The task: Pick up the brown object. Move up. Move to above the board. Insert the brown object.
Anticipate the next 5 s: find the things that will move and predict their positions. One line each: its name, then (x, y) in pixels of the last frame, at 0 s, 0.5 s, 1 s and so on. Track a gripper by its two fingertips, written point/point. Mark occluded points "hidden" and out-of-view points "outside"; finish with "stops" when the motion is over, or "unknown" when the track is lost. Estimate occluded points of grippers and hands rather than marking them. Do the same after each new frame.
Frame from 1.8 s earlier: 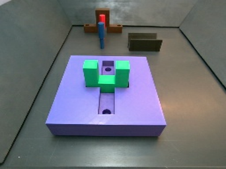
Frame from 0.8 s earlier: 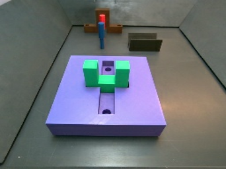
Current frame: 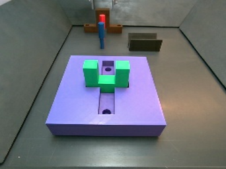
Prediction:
brown T-shaped block: (103, 22) (103, 22) (103, 22) (103, 22) (103, 22) (102, 22) (102, 22) (101, 20) (101, 6) hidden hidden
gripper: (112, 9)/(94, 8) (112, 18)/(94, 17) (112, 18)/(94, 17) (111, 17)/(94, 16) (106, 17)/(99, 16) (106, 17)/(98, 17) (106, 18)/(98, 17) (105, 17)/(97, 16) (105, 1)/(97, 1) outside outside

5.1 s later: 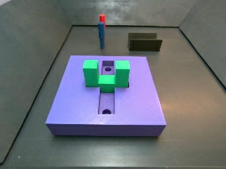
brown T-shaped block: hidden hidden hidden hidden (111, 5) (107, 22) (107, 33) (106, 44) (106, 54) (106, 60) (106, 66)
gripper: outside outside outside outside outside (111, 4)/outside (109, 17)/(101, 11) (104, 24)/(103, 16) (108, 41)/(110, 31) (101, 46)/(104, 36) (107, 54)/(108, 44)

